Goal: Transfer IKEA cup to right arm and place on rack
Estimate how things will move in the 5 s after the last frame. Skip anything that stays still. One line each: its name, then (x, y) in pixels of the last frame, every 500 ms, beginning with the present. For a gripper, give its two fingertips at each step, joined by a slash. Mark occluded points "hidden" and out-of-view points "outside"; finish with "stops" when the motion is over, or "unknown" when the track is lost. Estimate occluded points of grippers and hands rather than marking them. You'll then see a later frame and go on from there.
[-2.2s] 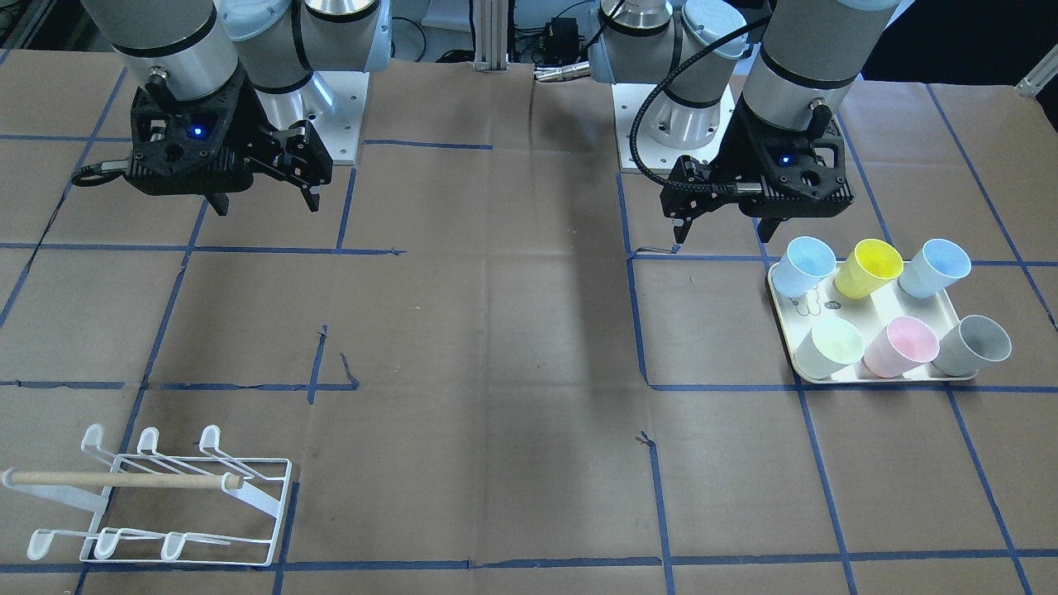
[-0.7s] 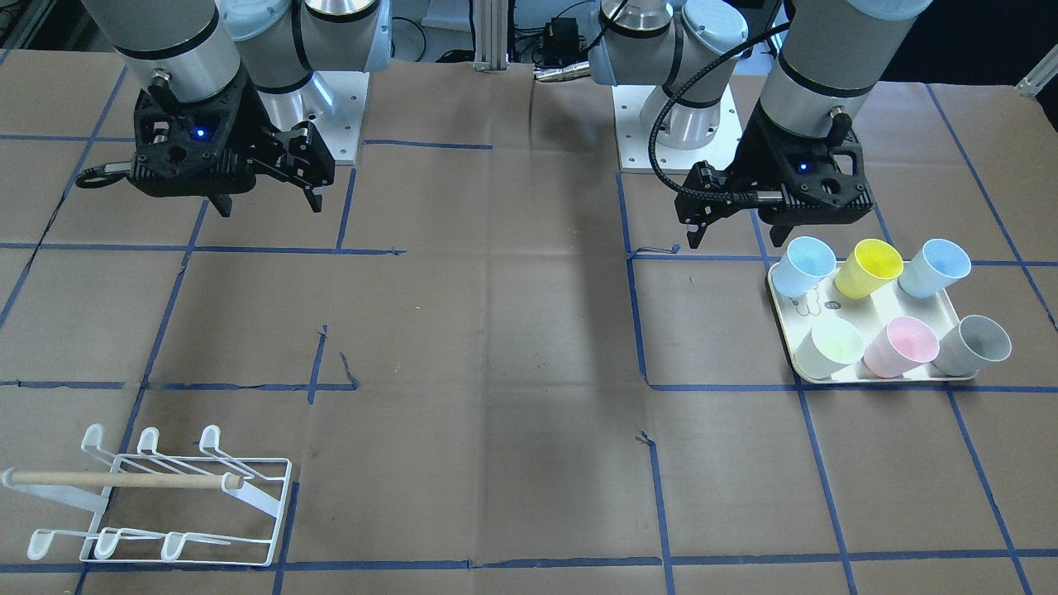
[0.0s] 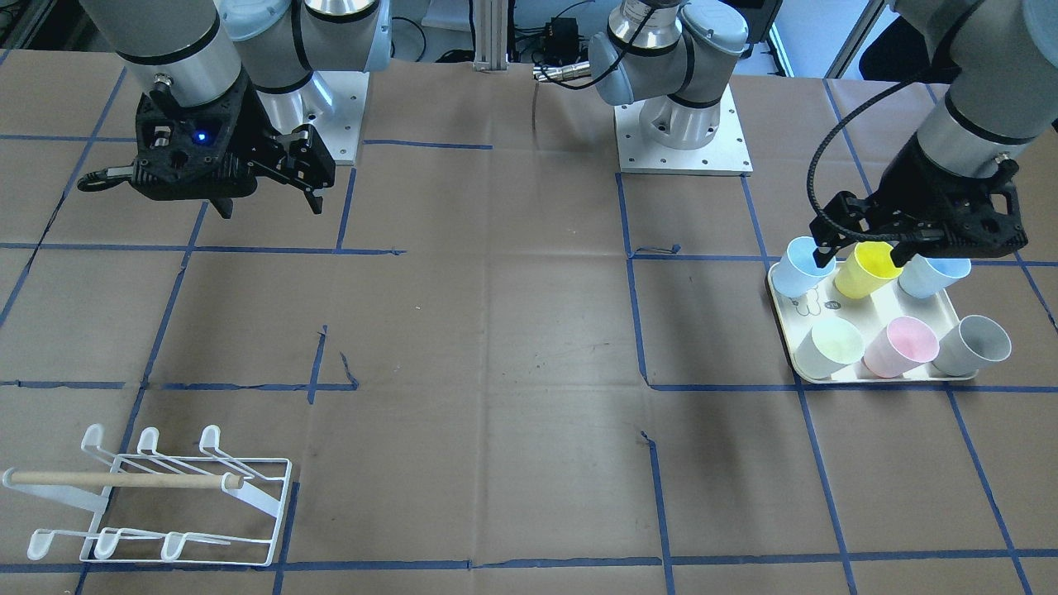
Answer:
white cup: (828, 347) (828, 347) (828, 347) (828, 347) (828, 347) (840, 349) (859, 351) (878, 354) (894, 354) (869, 379) (808, 408)
robot's left gripper: (890, 262)/(819, 263) (900, 301)/(835, 302) (860, 324)/(801, 325) (843, 336)/(786, 337) (839, 342)/(783, 342) (833, 345)/(793, 346) (820, 349)/(818, 349) (863, 341)/(861, 341) (900, 328)/(898, 328) (851, 358)/(849, 357) (802, 375)/(800, 374)

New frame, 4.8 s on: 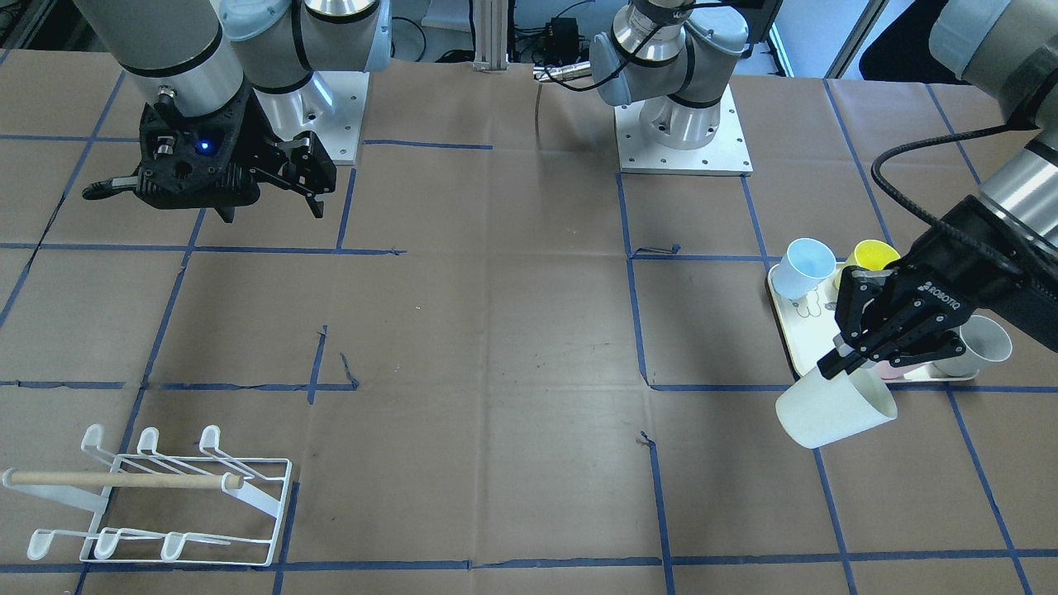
white cup: (836, 407) (767, 411) (691, 377) (614, 336) (538, 295) stops
robot's left gripper: (825, 374)/(823, 373) (761, 374)/(759, 372) (638, 328)/(636, 327) (556, 287)/(555, 285) (536, 258)/(535, 256) stops
robot's right gripper: (317, 211)/(237, 216) (331, 228)/(251, 235) (364, 278)/(291, 281) (391, 290)/(340, 294) (388, 291)/(366, 294) (393, 273)/(391, 282) (402, 245)/(401, 260) (440, 238)/(445, 240) (467, 246)/(470, 243) (491, 263)/(489, 257) (503, 280)/(499, 272)

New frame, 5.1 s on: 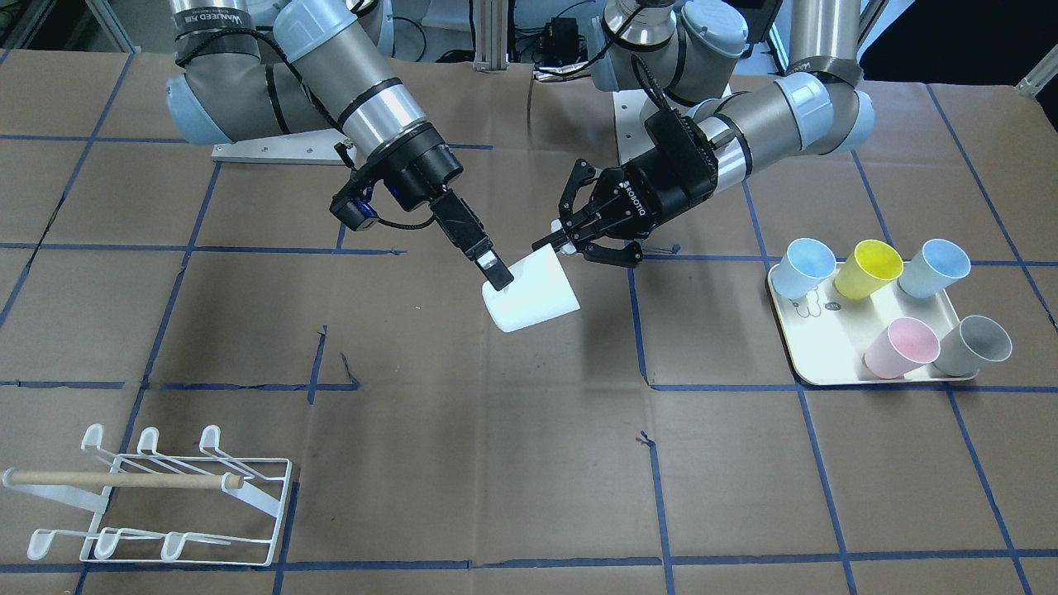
white cup: (531, 291) (532, 290) (533, 290) (534, 289) (534, 289) (534, 289) (536, 287) (537, 286) (519, 303) (460, 335) (370, 377)
robot's left gripper: (534, 255)/(533, 253) (534, 255)/(533, 253) (534, 254)/(533, 252) (536, 253)/(535, 251) (536, 255)/(535, 253) (536, 255)/(535, 253) (538, 255)/(535, 251) (555, 269)/(528, 225) (594, 282)/(547, 213) (677, 318)/(617, 257) (753, 367)/(681, 330)
robot's right gripper: (505, 283)/(501, 275) (519, 304)/(512, 293) (520, 315)/(513, 302) (519, 316)/(512, 303) (526, 313)/(519, 300) (529, 315)/(523, 303) (533, 314)/(527, 304) (533, 314)/(528, 304) (530, 322)/(525, 312) (453, 367)/(449, 360) (378, 398)/(357, 401)

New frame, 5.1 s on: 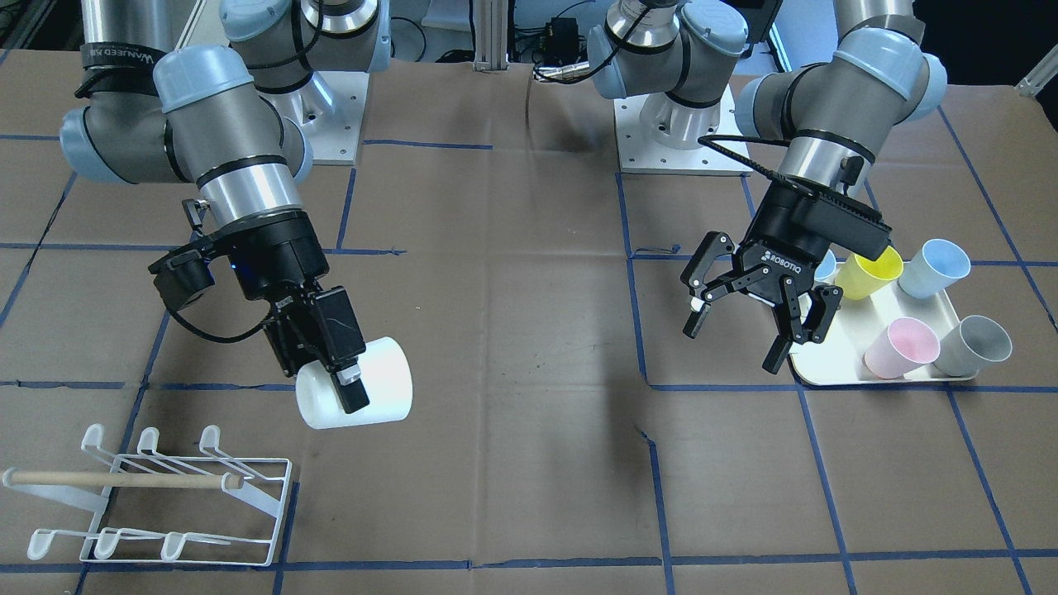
white cup: (354, 385) (275, 442) (196, 499) (125, 550) (134, 551) (143, 552) (174, 550) (187, 548) stops
robot's left gripper: (762, 370)/(689, 338) (791, 345)/(712, 332) (785, 251)/(706, 245) (795, 207)/(717, 206) (847, 201)/(774, 205) (878, 208)/(815, 211) (855, 212)/(796, 213) (839, 225)/(781, 224) (818, 246)/(763, 244) (816, 255)/(764, 253) (811, 256)/(764, 255)
robot's right gripper: (362, 405)/(336, 409) (286, 443)/(233, 449) (190, 506)/(123, 510) (150, 572)/(74, 577) (141, 587)/(69, 591) (161, 575)/(93, 578) (186, 563)/(115, 566) (195, 555)/(109, 558) (173, 529)/(75, 536) (232, 450)/(147, 461) (322, 364)/(283, 382)

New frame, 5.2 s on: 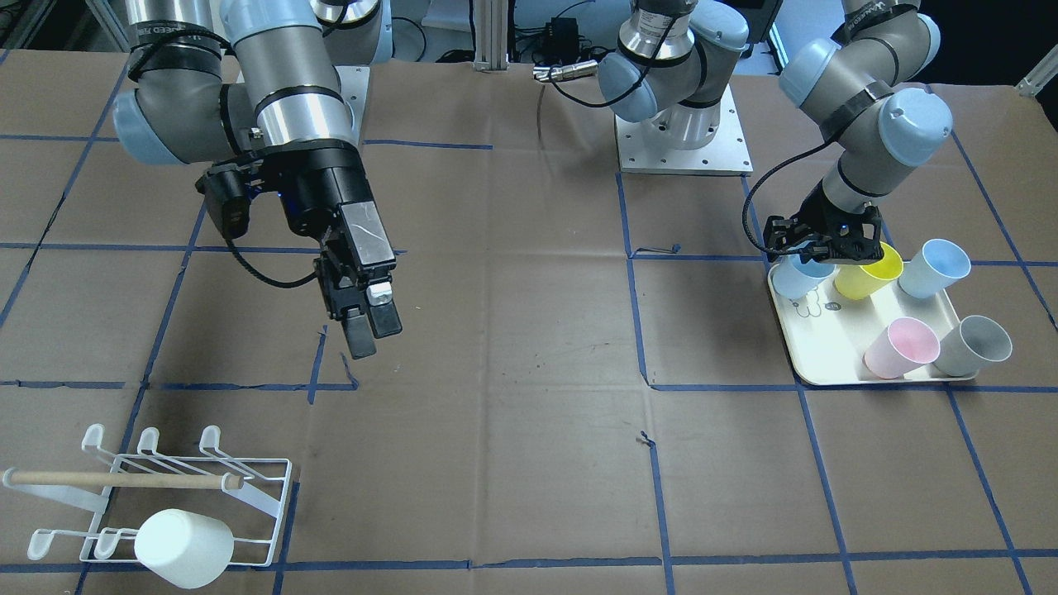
light blue cup: (803, 268) (836, 261) (869, 254) (890, 271) (893, 326) (870, 369) (833, 401) (784, 398) (701, 372) (618, 345) (566, 327)
robot's left gripper: (801, 258)/(769, 257) (790, 259)/(789, 259) (833, 255)/(832, 255) (888, 230)/(886, 230) (899, 284)/(897, 283) (851, 364)/(850, 363) (821, 361)/(819, 359) (756, 364)/(754, 362) (660, 346)/(659, 343) (593, 314)/(591, 311) (555, 299)/(554, 296)
robot's right gripper: (382, 336)/(361, 356) (407, 331)/(412, 343) (413, 347)/(418, 353) (414, 354)/(419, 358) (414, 355)/(419, 359) (415, 356)/(419, 359) (415, 355)/(419, 357) (417, 355)/(421, 356) (459, 340)/(458, 341) (491, 330)/(484, 331) (502, 322)/(492, 324)

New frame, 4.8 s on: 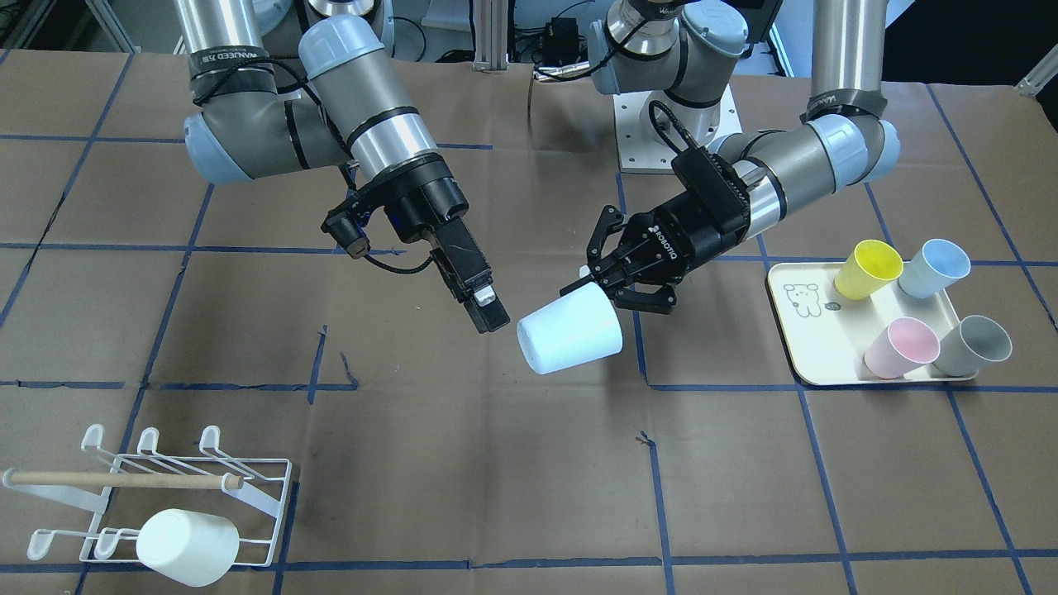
robot's left gripper: (566, 303)/(564, 301) (553, 296)/(551, 294) (553, 295)/(551, 293) (552, 295)/(550, 293) (551, 295)/(550, 292) (551, 294)/(549, 292) (551, 292)/(549, 290) (551, 290)/(550, 288) (558, 302)/(545, 281) (591, 320)/(547, 250) (667, 340)/(613, 272)
robot's right gripper: (498, 325)/(489, 327) (509, 318)/(498, 320) (515, 316)/(503, 319) (530, 320)/(515, 323) (546, 330)/(529, 331) (550, 333)/(533, 334) (552, 338)/(536, 338) (553, 340)/(540, 340) (554, 339)/(541, 339) (555, 338)/(542, 338) (535, 351)/(523, 350)

